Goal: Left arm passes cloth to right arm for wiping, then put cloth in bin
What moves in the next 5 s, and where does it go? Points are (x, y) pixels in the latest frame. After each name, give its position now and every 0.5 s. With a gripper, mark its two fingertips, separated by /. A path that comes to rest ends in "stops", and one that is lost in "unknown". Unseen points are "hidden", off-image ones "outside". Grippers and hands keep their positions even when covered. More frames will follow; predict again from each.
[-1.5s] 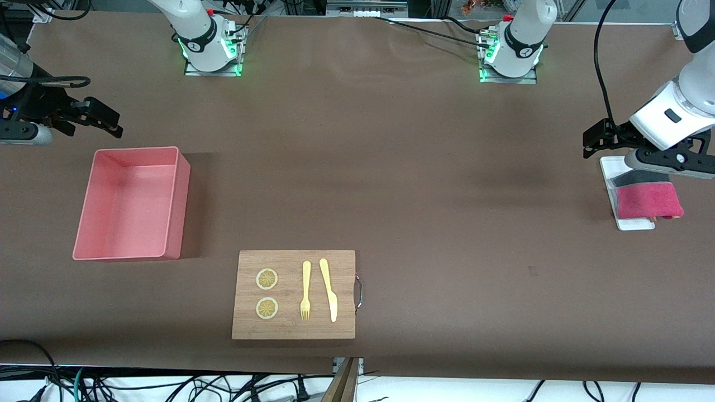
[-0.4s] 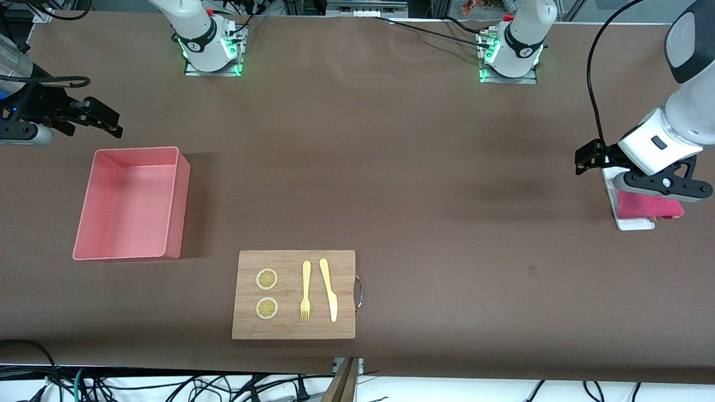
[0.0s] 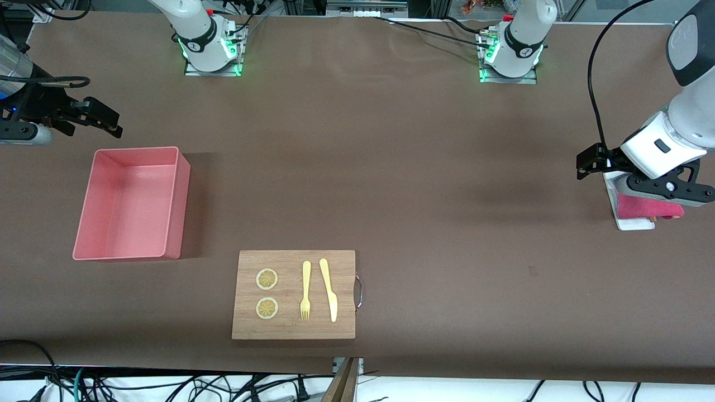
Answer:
robot's left gripper: (580, 175)/(625, 183) (576, 177)/(621, 185) (575, 168)/(618, 181) (613, 170)/(650, 194) (631, 184)/(660, 213) (648, 189)/(672, 221) (655, 191)/(677, 223) (666, 189)/(687, 222) (667, 188)/(685, 220) (655, 196)/(670, 226) (662, 190)/(677, 220)

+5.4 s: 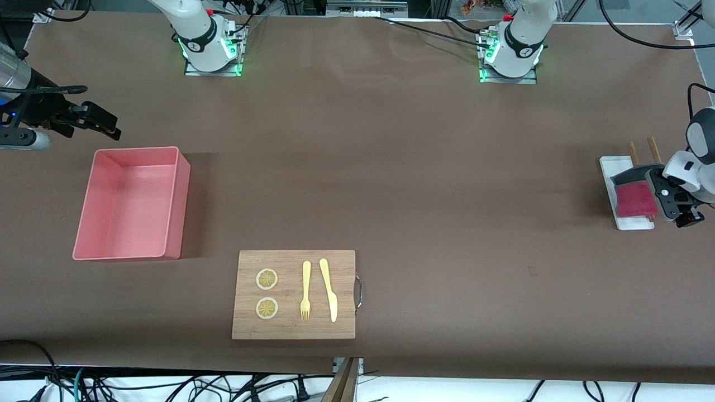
pink and grey cloth: (640, 194) (640, 194) (640, 195) (640, 197) (637, 204) (583, 207) (479, 194) (405, 178) (364, 168) (324, 157) (320, 156)
robot's left gripper: (657, 188)/(669, 218) (650, 190)/(659, 216) (656, 191)/(666, 216) (659, 201)/(661, 206) (664, 198)/(664, 199) (608, 198)/(608, 200) (479, 180)/(479, 182) (403, 161)/(402, 163) (345, 141)/(345, 142) (325, 134)/(324, 136) (325, 135)/(324, 137)
robot's right gripper: (74, 134)/(117, 136) (74, 134)/(117, 136) (74, 134)/(117, 136) (74, 134)/(117, 136) (74, 134)/(117, 136) (112, 150)/(151, 149) (151, 122)/(179, 96) (201, 156)/(210, 119) (253, 185)/(257, 148) (287, 180)/(291, 141) (298, 177)/(303, 139)

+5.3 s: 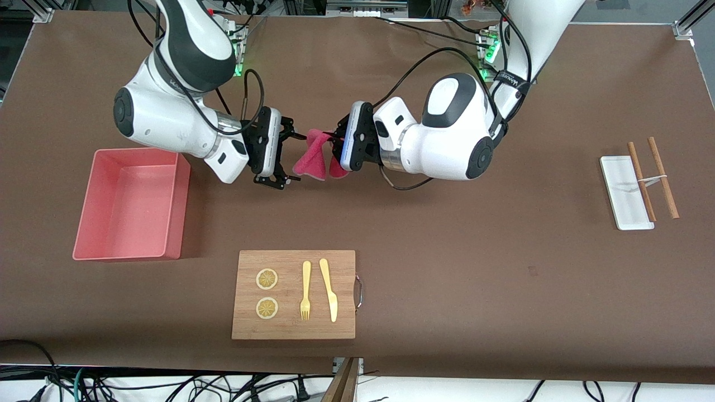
pink and grey cloth: (320, 156) (322, 158) (319, 159) (292, 181) (246, 200) (243, 210) (259, 212) (279, 214) (334, 209) (337, 214) (286, 216)
robot's left gripper: (325, 135)/(324, 137) (325, 136)/(325, 138) (325, 138)/(325, 140) (330, 128)/(325, 153) (408, 144)/(401, 181) (489, 161)/(488, 199) (518, 140)/(538, 173) (549, 152)/(590, 167) (566, 158)/(608, 163) (557, 154)/(600, 158) (557, 154)/(600, 158)
robot's right gripper: (298, 178)/(303, 140) (310, 172)/(315, 143) (307, 163)/(308, 162) (279, 171)/(279, 170) (229, 184)/(229, 183) (212, 183)/(213, 183) (238, 196)/(239, 196) (308, 187)/(309, 187) (366, 180)/(367, 180) (335, 192)/(335, 192) (256, 204)/(257, 204)

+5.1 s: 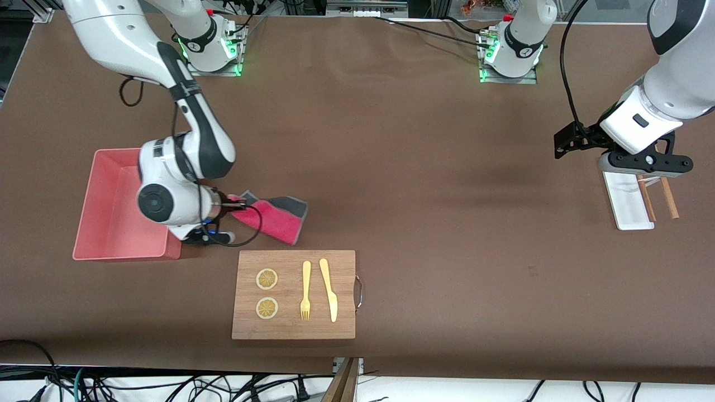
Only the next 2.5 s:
pink and grey cloth: (273, 217) (209, 215) (144, 195) (113, 185) (139, 202) (153, 205)
robot's right gripper: (235, 206)/(236, 206) (181, 200)/(182, 200) (112, 163)/(113, 163) (81, 151)/(82, 151) (109, 176)/(115, 175) (85, 158)/(120, 155)

